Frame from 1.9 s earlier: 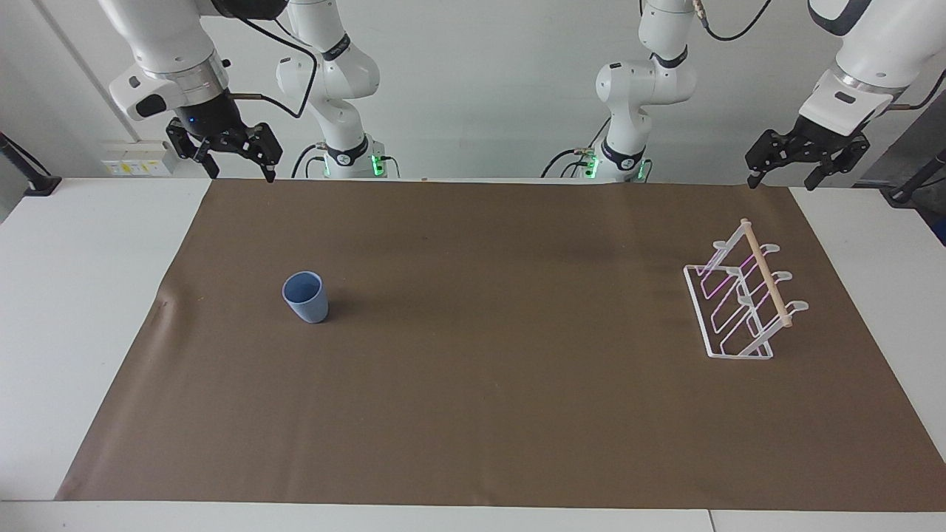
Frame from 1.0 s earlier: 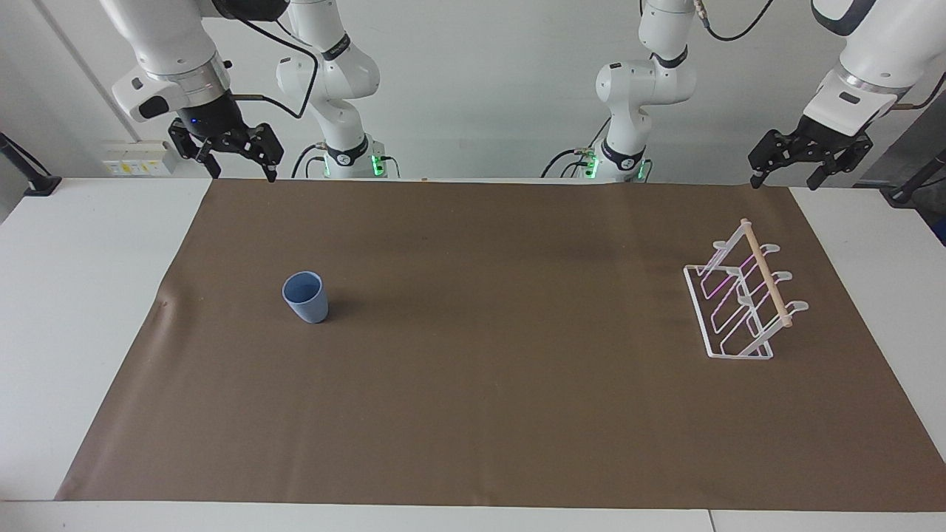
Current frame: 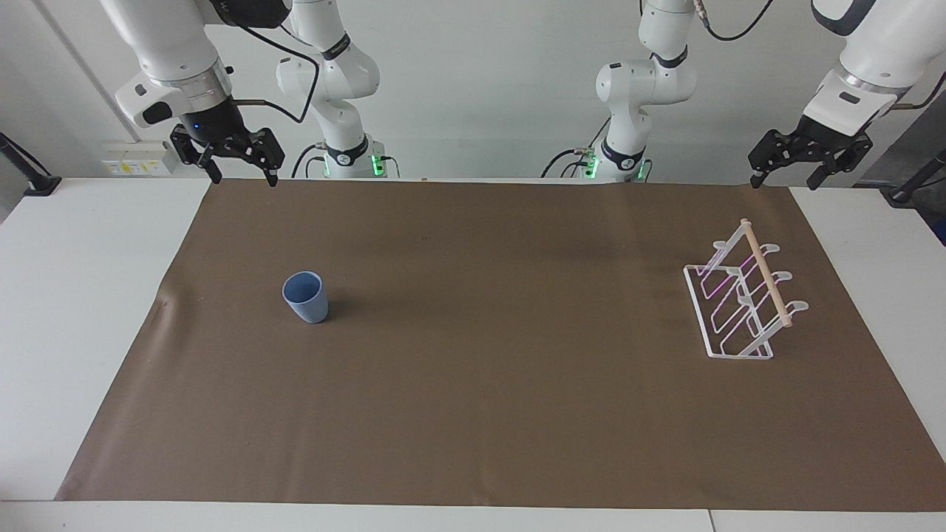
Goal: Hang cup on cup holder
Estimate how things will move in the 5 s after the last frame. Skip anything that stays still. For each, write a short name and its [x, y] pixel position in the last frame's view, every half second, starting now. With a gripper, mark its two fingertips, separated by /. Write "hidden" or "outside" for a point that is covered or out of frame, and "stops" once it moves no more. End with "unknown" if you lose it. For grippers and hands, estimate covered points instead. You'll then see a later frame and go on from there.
blue plastic cup: [306, 297] [306, 297] [306, 297] [306, 297] [306, 297] [306, 297] [309, 296] [316, 286] [352, 253] [404, 216] [463, 188]
robot's left gripper: [758, 184]/[811, 184] [758, 184]/[811, 184] [758, 184]/[811, 184] [760, 184]/[813, 184] [767, 183]/[819, 183] [764, 183]/[817, 183] [761, 183]/[813, 183] [755, 183]/[807, 185] [741, 180]/[791, 186] [726, 178]/[773, 187] [687, 177]/[732, 184]
robot's right gripper: [220, 180]/[272, 183] [219, 211]/[269, 211] [248, 261]/[295, 257] [262, 295]/[306, 288] [258, 299]/[301, 290] [268, 301]/[300, 293] [288, 298]/[290, 298] [294, 289]/[295, 288] [330, 257]/[331, 256] [382, 224]/[383, 223] [443, 197]/[444, 196]

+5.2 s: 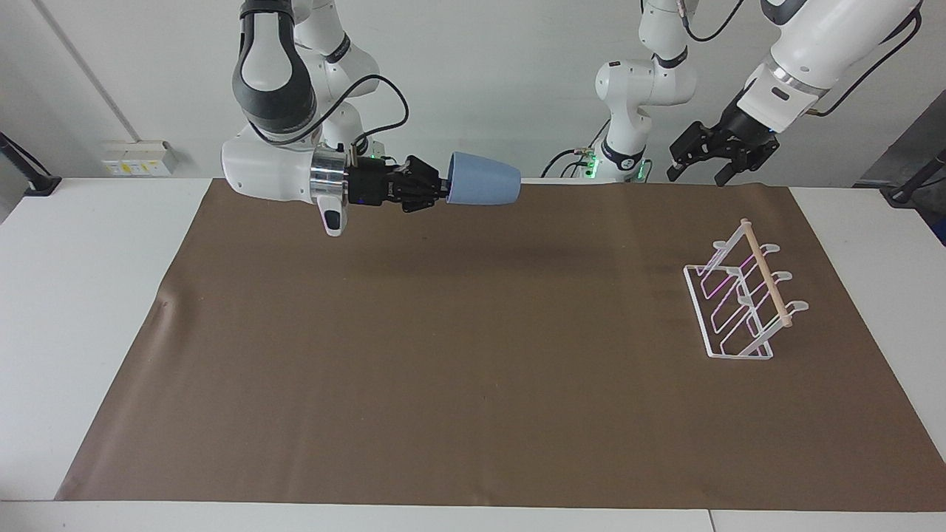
blue plastic cup: [483, 180] [515, 174] [524, 174] [523, 174] [523, 174] [523, 174] [522, 175] [519, 177] [517, 179] [517, 179] [527, 189]
robot's left gripper: [673, 177]/[718, 182] [636, 184]/[673, 176] [615, 187]/[640, 170] [592, 185]/[602, 162] [566, 180]/[566, 154] [549, 199]/[547, 168] [536, 198]/[529, 167] [532, 203]/[524, 171] [526, 203]/[520, 178] [526, 204]/[520, 179] [533, 212]/[527, 186]
robot's right gripper: [464, 192]/[464, 190] [499, 185]/[499, 184] [505, 186]/[505, 185] [505, 185]/[505, 184] [505, 185]/[505, 184] [505, 185]/[505, 184] [504, 186]/[504, 185] [503, 187]/[503, 185] [500, 189]/[500, 188] [500, 189]/[501, 186] [489, 197]/[492, 175]

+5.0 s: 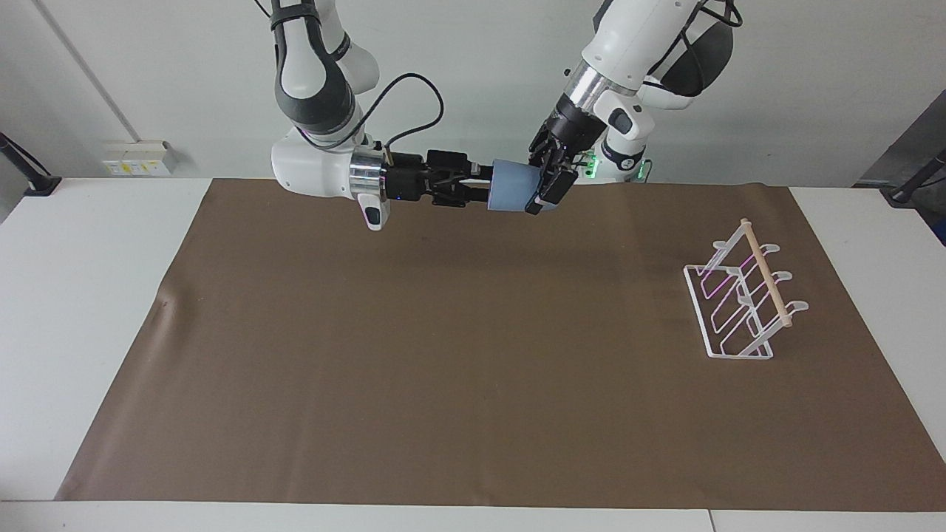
blue plastic cup: [523, 188] [561, 203] [607, 219] [665, 237] [694, 252] [721, 263] [745, 278] [768, 294] [770, 302] [761, 305] [755, 306]
robot's left gripper: [531, 211]/[526, 185] [571, 226]/[565, 198] [615, 241]/[615, 214] [672, 258]/[678, 230] [701, 272]/[712, 244] [725, 283]/[743, 256] [747, 297]/[770, 273] [773, 316]/[799, 295] [770, 322]/[796, 301] [759, 324]/[786, 304] [753, 325]/[780, 305]
robot's right gripper: [493, 195]/[496, 175] [445, 217]/[456, 193] [376, 235]/[407, 218] [308, 255]/[352, 248] [258, 219]/[307, 217] [225, 201]/[278, 201] stops

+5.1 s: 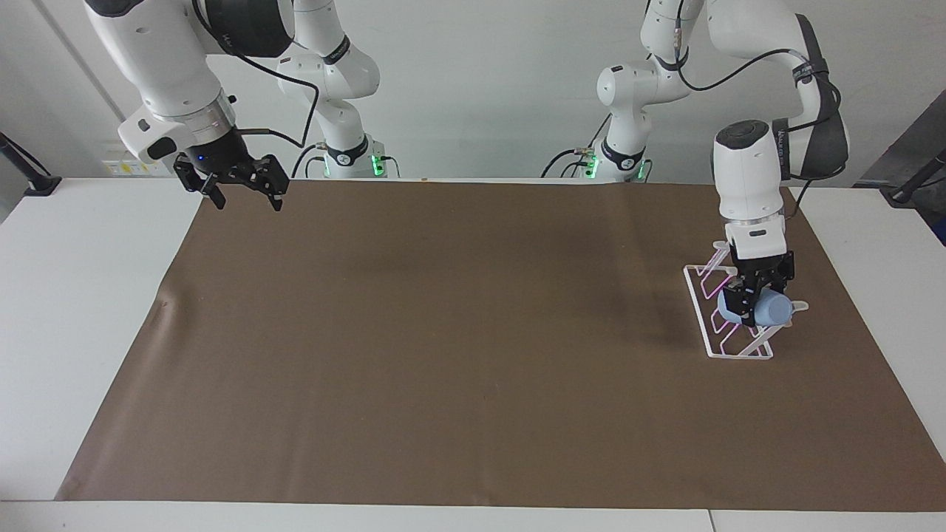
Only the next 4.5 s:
blue plastic cup: [754, 306] [743, 312] [733, 316] stops
robot's left gripper: [753, 325]/[780, 305] [748, 324]/[785, 301] [749, 321]/[786, 298] [727, 287]/[758, 259] [699, 243]/[732, 217] [682, 223]/[725, 209] [692, 216]/[740, 211] [709, 202]/[759, 198] [719, 203]/[769, 200] [726, 198]/[777, 198]
robot's right gripper: [224, 204]/[276, 206] [224, 204]/[276, 206] [224, 204]/[276, 206] [223, 204]/[276, 205] [206, 177]/[259, 180] [210, 176]/[262, 179] [203, 175]/[255, 179] stops

